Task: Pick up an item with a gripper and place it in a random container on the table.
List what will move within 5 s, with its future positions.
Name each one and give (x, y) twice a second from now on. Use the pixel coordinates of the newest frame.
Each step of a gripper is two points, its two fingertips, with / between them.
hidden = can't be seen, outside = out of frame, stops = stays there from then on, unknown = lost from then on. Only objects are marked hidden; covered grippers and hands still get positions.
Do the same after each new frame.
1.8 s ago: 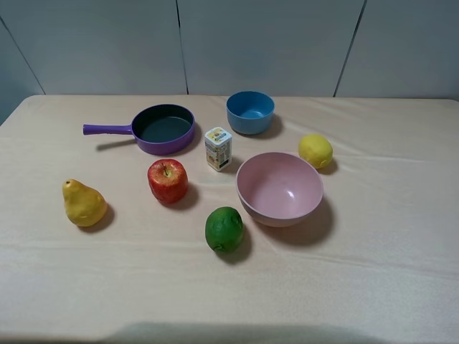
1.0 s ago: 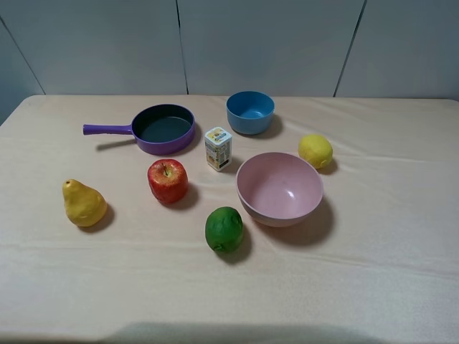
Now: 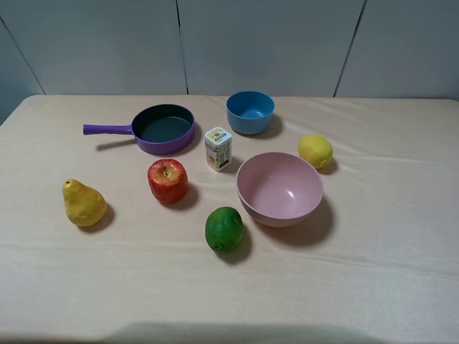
black robot gripper: outside outside outside outside (16, 162)/(74, 178) (32, 178)/(85, 195) (47, 193)/(97, 210) (60, 201)/(107, 218) (61, 201)/(105, 219) (66, 202)/(103, 218) (69, 203)/(103, 218)

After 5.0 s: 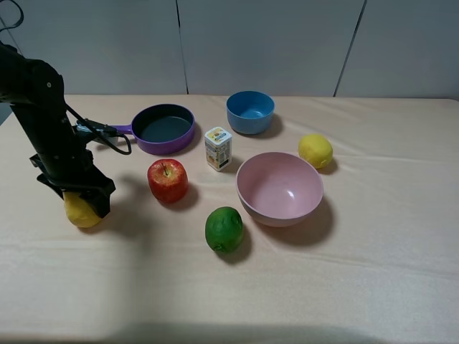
yellow pear: (83, 205) (75, 200) (68, 192) (69, 157) (93, 110) (116, 92) (134, 102) (151, 112) (158, 115) (163, 117) (164, 118)
black robot gripper: (69, 203)/(103, 218) (61, 197)/(96, 213) (55, 190)/(90, 206) (54, 155)/(93, 171) (77, 111)/(117, 121) (102, 95)/(137, 102) (122, 106)/(153, 112) (139, 115)/(167, 120) (146, 117)/(174, 123) (146, 113)/(176, 120) (136, 102)/(170, 109)

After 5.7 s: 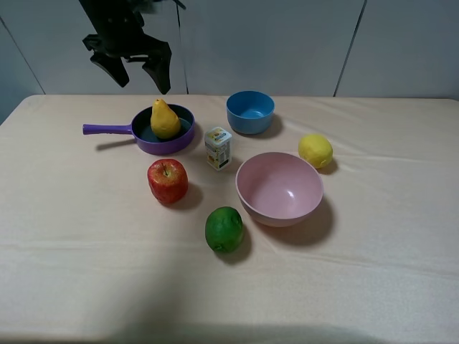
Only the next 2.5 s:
black robot gripper: (123, 87)/(164, 94) (99, 50)/(147, 55) outside outside outside outside

